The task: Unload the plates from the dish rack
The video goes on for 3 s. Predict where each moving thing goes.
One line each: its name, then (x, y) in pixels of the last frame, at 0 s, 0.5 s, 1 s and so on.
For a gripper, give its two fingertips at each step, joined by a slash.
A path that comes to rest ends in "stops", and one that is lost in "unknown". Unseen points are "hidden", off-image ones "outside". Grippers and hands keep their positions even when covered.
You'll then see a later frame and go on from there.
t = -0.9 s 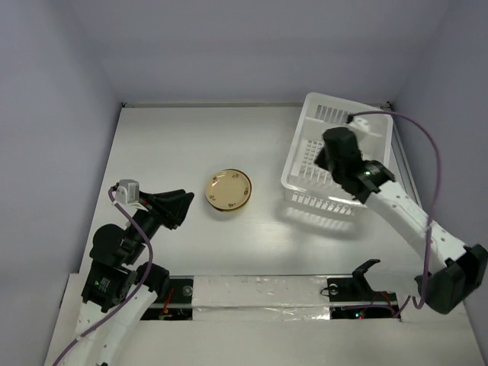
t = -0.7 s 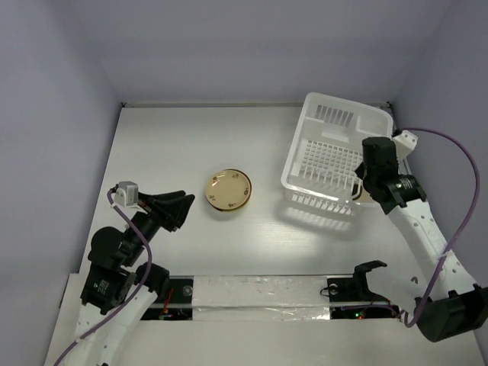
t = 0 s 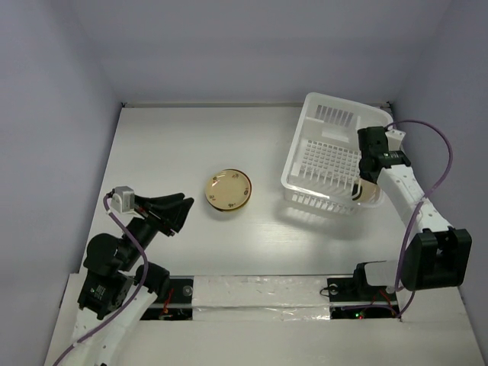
cream plate with dark patch: (367, 189) (368, 183) (368, 177) (324, 140) (244, 178) (227, 188) (228, 188)
left gripper: (194, 200)/(184, 194) (194, 199)/(184, 194) (194, 198)/(184, 193) (197, 197)/(181, 191) (196, 188)/(174, 186) (196, 185)/(172, 184) (194, 183)/(169, 183)
right gripper: (362, 178)/(371, 178) (357, 175)/(365, 172) (352, 171)/(359, 166) (338, 158)/(343, 153) (259, 177)/(263, 172) (237, 184)/(247, 186) (262, 172)/(269, 170)

